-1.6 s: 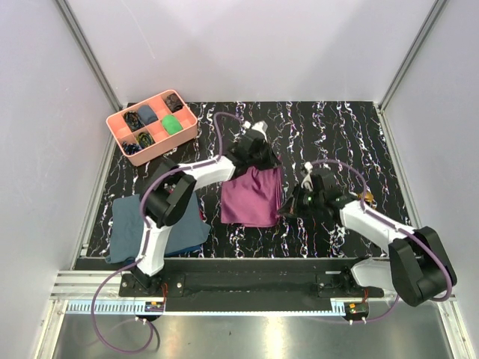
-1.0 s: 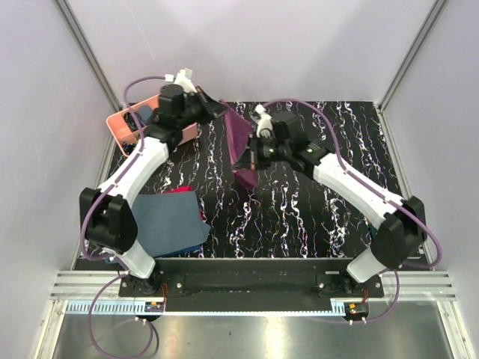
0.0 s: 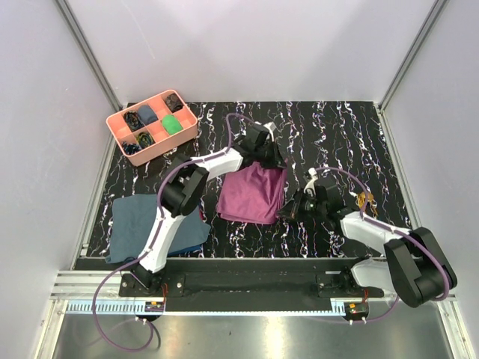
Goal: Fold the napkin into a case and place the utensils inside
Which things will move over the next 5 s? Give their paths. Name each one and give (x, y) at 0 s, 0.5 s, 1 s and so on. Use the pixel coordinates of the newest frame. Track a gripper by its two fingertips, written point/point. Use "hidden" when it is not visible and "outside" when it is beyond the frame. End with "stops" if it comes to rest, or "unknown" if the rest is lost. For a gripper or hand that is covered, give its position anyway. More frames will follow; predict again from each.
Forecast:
magenta napkin: (253, 192) (256, 195) (259, 196) (261, 194) (261, 194) (261, 194) (262, 194) (263, 194) (264, 195) stops
robot's left gripper: (285, 164)/(286, 163) (273, 147)/(285, 146) (276, 200)/(287, 204) (276, 213)/(288, 218) (278, 215)/(290, 220) (278, 216)/(291, 221) (280, 215)/(291, 220) (282, 219)/(289, 223) (282, 223)/(285, 224) (283, 226)/(295, 234) (269, 196)/(282, 199)
robot's right gripper: (277, 214)/(278, 215) (284, 207)/(301, 217) (295, 173)/(303, 178) (291, 175)/(299, 179) (291, 172)/(297, 175) (294, 171)/(294, 171) (298, 173)/(298, 173) (301, 174)/(301, 174) (302, 175)/(302, 175) (304, 178)/(306, 179) (303, 176)/(314, 183)

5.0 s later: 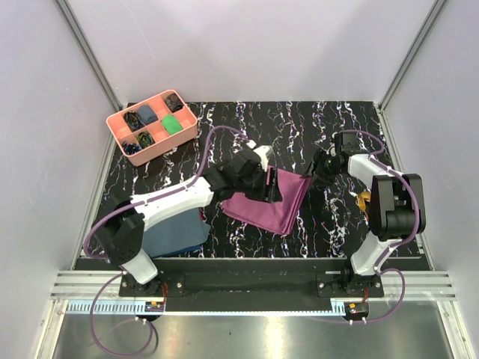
magenta napkin: (266, 197) (272, 189) (275, 185) (275, 185) (275, 185) (273, 185) (268, 189) (270, 190) (274, 191) (281, 190) (283, 191)
robot's left gripper: (269, 196)/(282, 199) (247, 181)/(259, 181) (237, 187)/(249, 185) (197, 175)/(214, 168) (186, 181)/(205, 174) (185, 181)/(204, 174) (186, 182)/(205, 174) (207, 181)/(220, 175) (218, 178)/(225, 175) (227, 175)/(240, 168) (238, 171)/(250, 163)
robot's right gripper: (303, 176)/(314, 183) (301, 176)/(304, 178) (302, 155)/(318, 160) (255, 165)/(272, 165) (235, 182)/(248, 182) (239, 185)/(246, 185) (238, 187)/(238, 187) (239, 187)/(239, 187) (251, 187)/(251, 187) (262, 184)/(262, 184) (262, 185)/(262, 185)

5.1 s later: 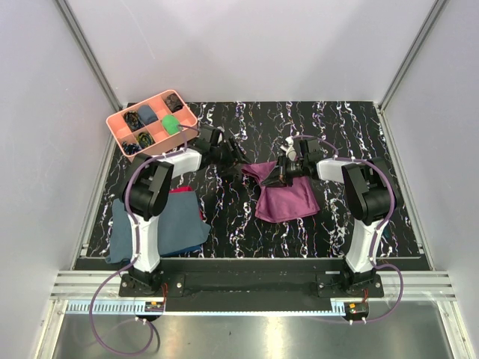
magenta napkin: (284, 191) (284, 192) (282, 193) (280, 193) (278, 193) (273, 194) (258, 203) stops
robot's left gripper: (239, 171)/(250, 163) (244, 171)/(249, 167) (245, 170)/(245, 170) (244, 171)/(244, 171) (243, 174)/(243, 174) (239, 177)/(239, 177) (228, 173)/(228, 173) (235, 173)/(235, 173) (237, 170)/(237, 170) (233, 174)/(233, 174) (232, 175)/(232, 175)
robot's right gripper: (262, 185)/(262, 185) (258, 191)/(258, 191) (251, 199)/(262, 201) (251, 219)/(261, 216) (252, 224)/(263, 219) (252, 224)/(252, 224) (229, 227)/(229, 227) (243, 228)/(243, 228) (248, 221)/(248, 221) (226, 227)/(235, 226) (226, 227)/(238, 224)

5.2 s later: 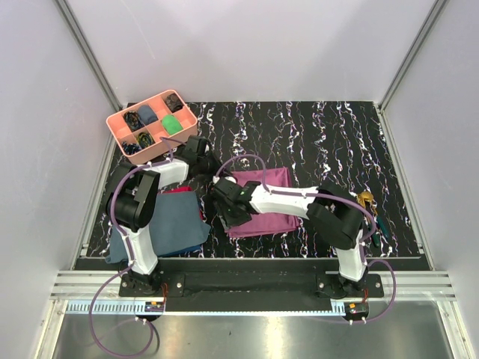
magenta napkin: (262, 203) (260, 203) (262, 202) (265, 199) (264, 200) (263, 201) (261, 202) (259, 205) (257, 209) (258, 213) (264, 213)
robot's right gripper: (225, 229)/(238, 224) (224, 231)/(232, 227) (231, 228)/(231, 228) (243, 224)/(243, 224) (243, 227)/(245, 227) (233, 219)/(246, 215) (231, 225)/(246, 218) (229, 221)/(229, 221) (236, 225)/(236, 225) (234, 228)/(234, 228) (243, 225)/(243, 225)

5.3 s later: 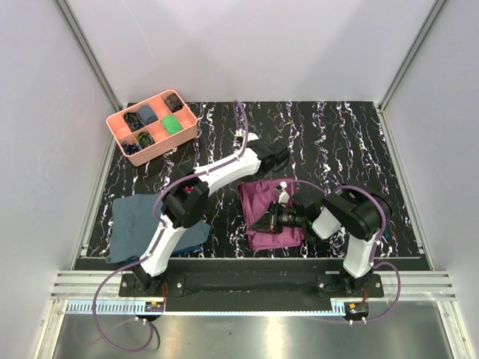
magenta napkin: (270, 214) (259, 202) (260, 202) (261, 204) (262, 204) (261, 203) (260, 202) stops
robot's left gripper: (240, 177)/(240, 177) (238, 167)/(238, 167) (238, 169)/(238, 169) (241, 171)/(241, 171) (245, 172)/(245, 172) (233, 166)/(237, 165) (217, 163)/(237, 161) (225, 195)/(242, 194) (275, 212)/(289, 216) (292, 217)/(300, 219) (287, 226)/(294, 228)
robot's right gripper: (250, 230)/(251, 230) (254, 233)/(261, 236) (267, 201)/(270, 202) (258, 188)/(259, 188) (247, 186)/(247, 186) (248, 186)/(248, 186) (251, 185)/(253, 186) (275, 194)/(290, 196) (300, 204)/(310, 209) (295, 212)/(301, 216) (294, 214)/(298, 217)

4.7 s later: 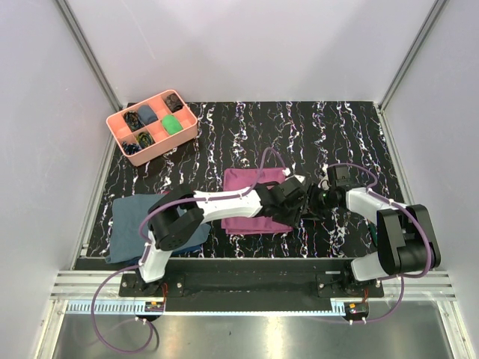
robot's left gripper: (289, 222)/(299, 225) (290, 224)/(292, 225) (291, 219)/(291, 219) (292, 224)/(292, 224) (290, 224)/(290, 224) (290, 224)/(290, 224) (290, 225)/(290, 225) (292, 226)/(292, 226) (296, 224)/(300, 226) (264, 203)/(279, 204) (226, 191)/(244, 188)
robot's right gripper: (294, 212)/(300, 216) (293, 214)/(298, 217) (293, 216)/(295, 217) (295, 221)/(296, 222) (293, 187)/(300, 193) (291, 180)/(295, 183) (290, 181)/(293, 183) (290, 176)/(292, 178) (288, 172)/(289, 172) (289, 172)/(299, 178) (294, 204)/(304, 210)

